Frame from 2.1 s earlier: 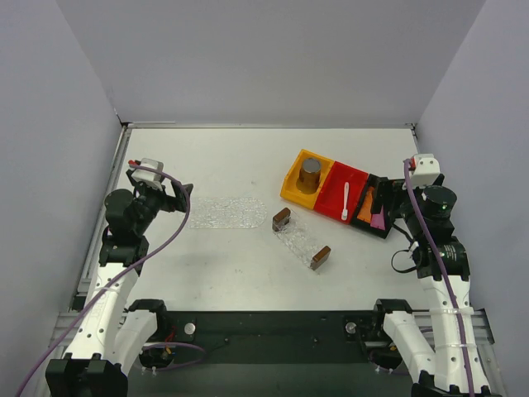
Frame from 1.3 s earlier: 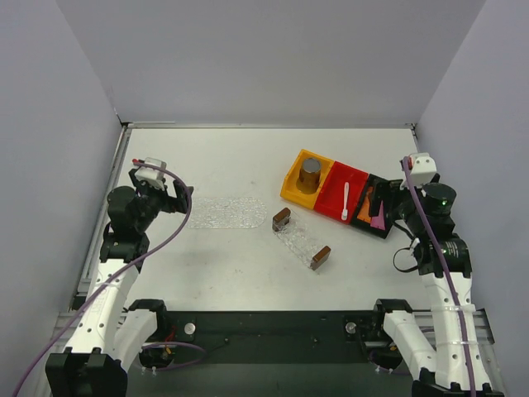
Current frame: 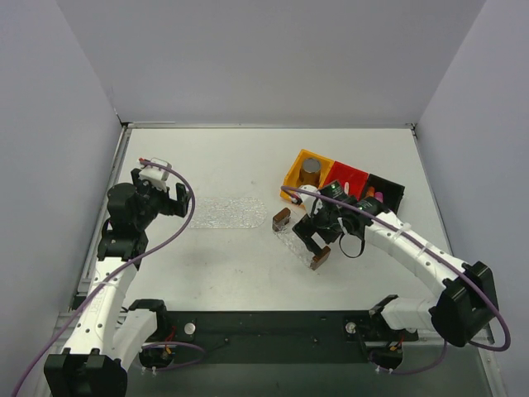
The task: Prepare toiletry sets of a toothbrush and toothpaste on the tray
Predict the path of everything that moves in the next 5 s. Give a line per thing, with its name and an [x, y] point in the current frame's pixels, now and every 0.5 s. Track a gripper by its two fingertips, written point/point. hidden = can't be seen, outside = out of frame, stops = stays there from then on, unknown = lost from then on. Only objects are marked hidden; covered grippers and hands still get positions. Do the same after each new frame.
clear holder with brown wooden ends: [301, 238] [301, 238] [301, 238] [301, 238] [295, 243] [278, 247] [266, 243] [269, 236] [268, 234] [264, 229] [256, 220]
robot's left gripper: [164, 182]/[191, 192] [164, 182]/[191, 192] [163, 182]/[190, 192] [178, 194]/[200, 213] [198, 217]/[208, 242] [201, 223]/[207, 251] [203, 230]/[205, 259] [206, 230]/[207, 258] [209, 227]/[211, 255] [208, 230]/[212, 257] [205, 226]/[210, 253]
robot's right gripper: [308, 249]/[328, 225] [301, 252]/[320, 229] [302, 257]/[320, 236] [305, 254]/[319, 236] [303, 259]/[312, 239] [288, 262]/[292, 240] [276, 257]/[279, 235] [276, 252]/[280, 228] [277, 249]/[282, 227] [271, 242]/[276, 221] [259, 220]/[263, 199]

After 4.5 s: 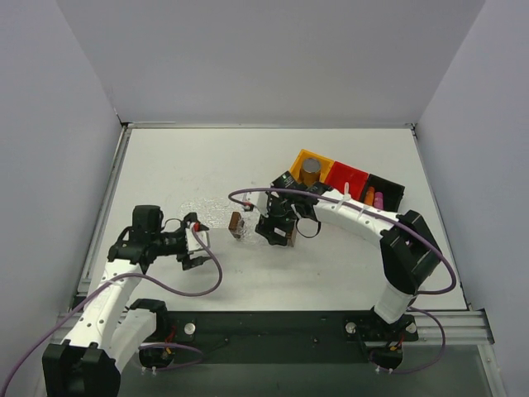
clear holder with brown wooden ends: [264, 229] [255, 220] [247, 211] [241, 205] [238, 206] [235, 208] stops
robot's right gripper: [271, 242]/[275, 220] [258, 219]/[263, 199] [255, 221]/[256, 201] [249, 216]/[249, 197] [246, 216]/[246, 197] [244, 218]/[244, 199] [243, 220]/[242, 201] [243, 219]/[242, 200] [243, 218]/[242, 198] [243, 219]/[243, 194] [243, 217]/[244, 192]

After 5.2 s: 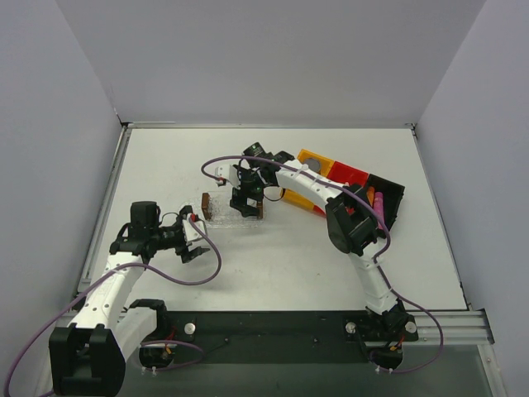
robot's left gripper: [204, 223]/[210, 248] [203, 223]/[209, 249] [201, 223]/[208, 249] [200, 223]/[207, 248] [197, 222]/[205, 247] [195, 222]/[204, 247] [195, 221]/[203, 246] [194, 220]/[203, 246] [194, 221]/[203, 246] [187, 205]/[202, 225] [186, 194]/[205, 208]
robot's right gripper: [243, 217]/[244, 191] [243, 221]/[243, 195] [244, 223]/[244, 199] [246, 221]/[244, 199] [246, 220]/[244, 198] [247, 222]/[245, 197] [246, 223]/[246, 197] [243, 216]/[245, 189] [242, 211]/[245, 183] [254, 205]/[263, 178] [259, 204]/[274, 186]

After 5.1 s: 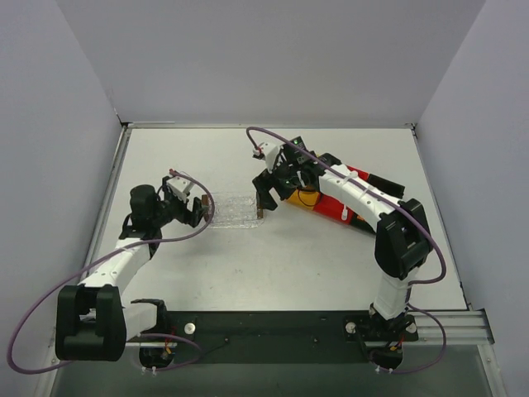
robot's left gripper: [189, 193]/[208, 207] [193, 198]/[211, 209] [198, 200]/[215, 211] [197, 199]/[215, 210] [197, 198]/[214, 209] [199, 199]/[216, 210] [200, 200]/[217, 210] stops
robot's right gripper: [260, 207]/[276, 191] [254, 209]/[270, 196] [252, 213]/[267, 202] [249, 218]/[263, 206] stops

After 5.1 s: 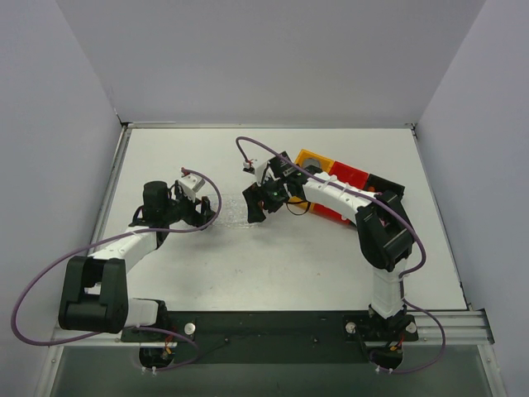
translucent cup with brown band: [309, 175] hidden hidden hidden [309, 175] [309, 175] [309, 175] [309, 175] [309, 175] [310, 171] [307, 163]
robot's left gripper: [201, 202]/[217, 214] [200, 201]/[217, 214] [198, 198]/[216, 210] [184, 186]/[205, 197] [177, 182]/[199, 196] [178, 184]/[200, 197] [179, 185]/[201, 198] [180, 188]/[201, 201] [180, 188]/[201, 201] [184, 180]/[205, 194] [201, 177]/[218, 190]
robot's right gripper: [249, 222]/[263, 209] [250, 222]/[265, 208] [253, 217]/[268, 201] [267, 198]/[286, 180] [296, 171]/[320, 156] [301, 170]/[325, 159] [299, 175]/[322, 165] [301, 174]/[317, 167] [301, 175]/[317, 169] [302, 170]/[318, 164] [304, 158]/[322, 151]

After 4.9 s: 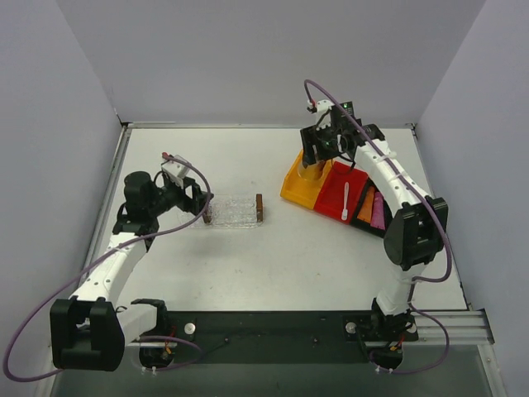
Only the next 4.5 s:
translucent cup with brown band: [312, 163] [295, 164] [280, 167] [277, 168] [273, 169] [270, 170] [264, 173] [258, 177] [253, 182] [226, 175]
robot's left gripper: [195, 181]/[213, 194] [220, 171]/[234, 182] [245, 172]/[253, 180] [262, 177]/[265, 182] [265, 177]/[266, 179] [269, 180]/[269, 180] [268, 182]/[268, 183] [256, 181]/[256, 183] [244, 179]/[244, 179] [223, 175]/[223, 175]
robot's right gripper: [305, 160]/[323, 153] [290, 159]/[307, 152] [276, 162]/[292, 154] [272, 161]/[287, 153] [271, 167]/[284, 159] [270, 168]/[283, 160] [270, 171]/[284, 163] [267, 173]/[282, 163] [270, 170]/[289, 157] [273, 171]/[292, 157]

